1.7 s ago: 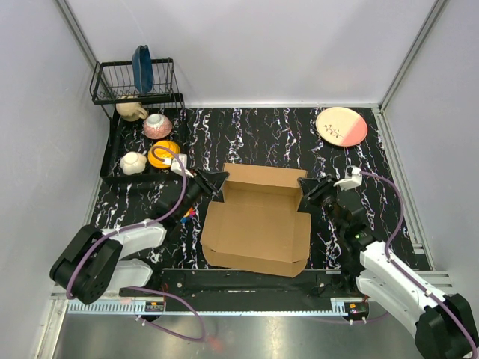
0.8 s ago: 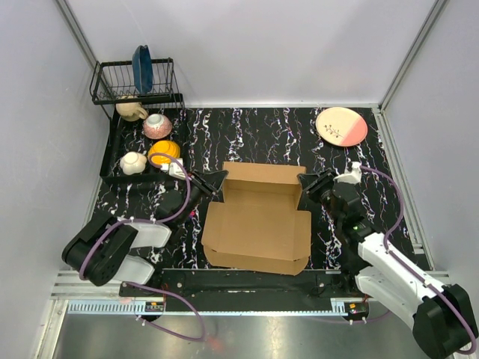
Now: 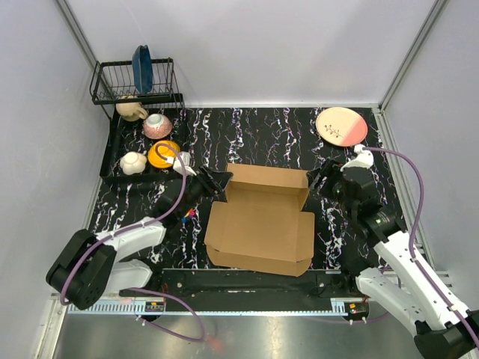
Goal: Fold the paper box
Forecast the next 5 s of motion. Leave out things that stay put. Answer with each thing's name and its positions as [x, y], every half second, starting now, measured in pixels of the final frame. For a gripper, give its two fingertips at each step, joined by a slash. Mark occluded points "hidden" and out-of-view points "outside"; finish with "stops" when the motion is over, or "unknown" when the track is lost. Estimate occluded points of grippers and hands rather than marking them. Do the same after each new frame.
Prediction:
brown cardboard box: [261, 220] [261, 219] [261, 218] [261, 218] [261, 218] [261, 218] [261, 216] [268, 191] [276, 165] stops
robot's left gripper: [220, 175]/[231, 173] [211, 170]/[227, 167] [180, 164]/[195, 161] [171, 182]/[187, 178] [173, 183]/[189, 179] [174, 184]/[190, 179] [170, 181]/[186, 176] [144, 159]/[161, 153] [146, 158]/[164, 153] [158, 166]/[175, 160] [157, 170]/[173, 165]
robot's right gripper: [309, 173]/[326, 178] [302, 164]/[321, 162] [256, 177]/[271, 160] [261, 194]/[269, 179] [266, 187]/[273, 173] [265, 179]/[267, 175] [265, 172]/[265, 172] [292, 132]/[292, 132] [325, 132]/[325, 132] [278, 148]/[293, 138] [279, 139]/[286, 125]

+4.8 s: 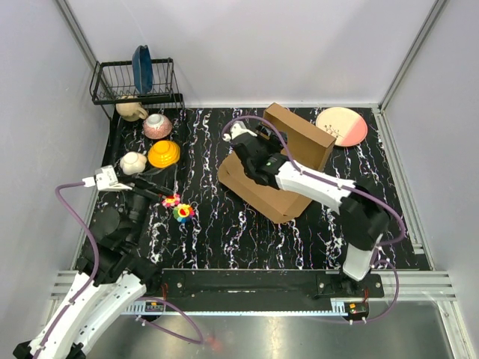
brown cardboard box: [276, 165] [276, 165] [276, 165] [277, 166] [269, 163] [255, 139] [268, 127] [278, 138] [267, 143] [261, 139] [261, 139]
robot's left gripper: [158, 168]/[174, 163] [159, 174]/[176, 169] [163, 175]/[180, 172] [165, 177]/[182, 173] [165, 176]/[182, 173] [147, 164]/[164, 162] [146, 165]/[161, 162] [162, 172]/[177, 168] [165, 173]/[180, 168] [165, 178]/[184, 170] [162, 183]/[181, 173]
robot's right gripper: [275, 146]/[285, 133] [294, 129]/[302, 117] [294, 134]/[301, 122] [305, 124]/[305, 124] [312, 124]/[312, 124] [324, 151]/[324, 151] [310, 189]/[310, 189] [289, 196]/[289, 196] [286, 186]/[291, 197] [299, 171]/[313, 178] [294, 107]/[311, 112]

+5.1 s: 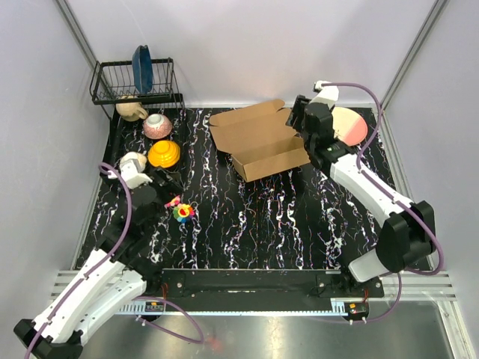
brown cardboard box: [261, 139] [261, 139] [261, 139] [261, 139] [262, 141] [262, 143] [264, 144] [265, 143] [266, 143] [265, 146] [260, 152]
rainbow flower toy: [185, 213] [185, 213] [185, 213] [185, 212] [194, 191] [203, 170] [220, 166] [242, 177] [257, 184] [255, 186] [249, 191]
robot's left gripper: [157, 184]/[177, 173] [168, 206]/[185, 190] [171, 219]/[182, 205] [178, 213]/[181, 209] [179, 202]/[180, 200] [191, 169]/[192, 168] [229, 153]/[230, 152] [258, 175]/[265, 172] [253, 175]/[262, 172] [242, 183]/[251, 182] [233, 191]/[243, 189]
robot's right gripper: [294, 110]/[310, 114] [294, 119]/[311, 122] [294, 117]/[310, 120] [293, 120]/[308, 123] [290, 126]/[306, 128] [288, 147]/[302, 149] [290, 175]/[304, 176] [293, 179]/[307, 181] [299, 170]/[317, 173] [303, 165]/[321, 169] [289, 188]/[304, 189]

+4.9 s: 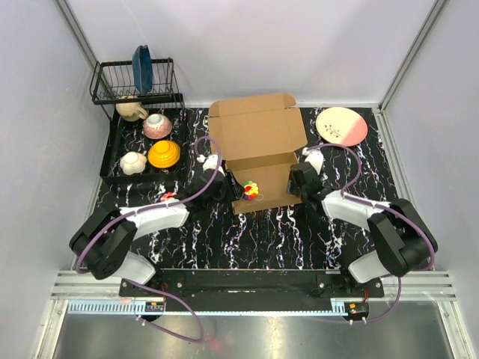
brown cardboard box: [260, 152] [260, 153] [260, 153] [260, 153] [260, 153] [260, 153] [259, 155] [259, 163] [260, 169] [261, 177] [260, 181]
rainbow flower toy: [249, 191] [243, 190] [243, 190] [243, 190] [243, 190] [243, 190] [243, 191] [242, 197] [247, 208] [246, 217] [242, 222]
robot's left gripper: [234, 190]/[243, 188] [222, 195]/[232, 193] [186, 149]/[200, 140] [184, 132]/[192, 123] [187, 125]/[196, 117] [187, 123]/[196, 115] [190, 123]/[199, 115] [192, 121]/[203, 114] [204, 133]/[217, 128] [199, 137]/[211, 132] [204, 150]/[216, 147]
robot's right gripper: [292, 184]/[308, 186] [289, 198]/[305, 201] [315, 150]/[334, 158] [314, 116]/[331, 123] [305, 118]/[317, 123] [300, 114]/[310, 118] [301, 121]/[303, 122] [301, 128]/[301, 128] [297, 126]/[297, 126] [302, 136]/[302, 136] [305, 141]/[305, 141]

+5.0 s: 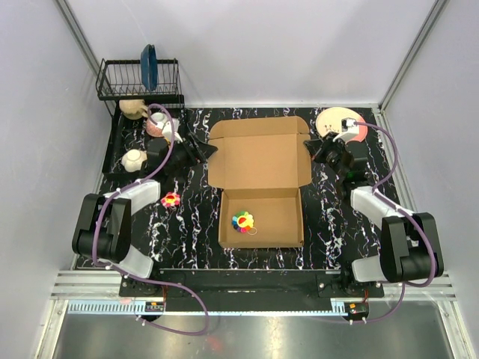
brown cardboard box: [260, 181] [260, 183] [259, 185] [259, 187] [258, 190] stops
rainbow flower toy: [242, 222] [242, 224] [242, 226] [241, 229] [240, 231] [238, 231] stops
robot's left gripper: [204, 150]/[216, 147] [207, 142]/[216, 140] [206, 148]/[215, 147] [209, 159]/[214, 158] [212, 157]/[212, 157] [213, 157]/[213, 157] [210, 155]/[210, 155] [211, 155]/[211, 155] [212, 154]/[212, 154] [213, 155]/[213, 155] [214, 158]/[214, 158]
robot's right gripper: [305, 141]/[305, 141] [305, 143]/[305, 143] [303, 145]/[303, 145] [302, 146]/[302, 146] [301, 147]/[301, 147] [301, 139]/[310, 140] [299, 144]/[309, 144] [299, 154]/[307, 154] [299, 150]/[304, 150] [299, 148]/[299, 148] [302, 156]/[302, 156]

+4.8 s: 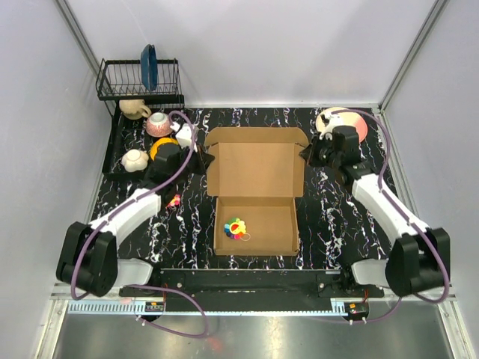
brown cardboard box: [256, 190] [257, 195] [261, 199] [266, 202] [268, 202] [270, 201] [268, 200] [270, 204] [270, 214] [270, 223] [267, 231]
rainbow flower toy: [235, 229] [236, 231] [239, 233] [243, 225] [243, 216] [243, 217] [242, 221] [243, 222] [245, 230] [246, 237] [242, 240]
robot's left gripper: [214, 156]/[214, 156] [212, 164]/[212, 164] [217, 170]/[217, 170] [223, 178]/[223, 178] [225, 178]/[225, 178] [231, 177]/[231, 177] [227, 188]/[227, 188] [229, 188]/[229, 188] [229, 197]/[229, 197] [231, 200]/[231, 200] [226, 203]/[226, 203]
robot's right gripper: [301, 153]/[301, 153] [301, 158]/[301, 158] [304, 164]/[304, 164] [309, 172]/[309, 172] [308, 173]/[308, 173] [309, 172]/[309, 172] [305, 180]/[305, 180] [306, 185]/[307, 185] [304, 187]/[314, 187] [316, 180]/[329, 178] [275, 154]/[292, 149]

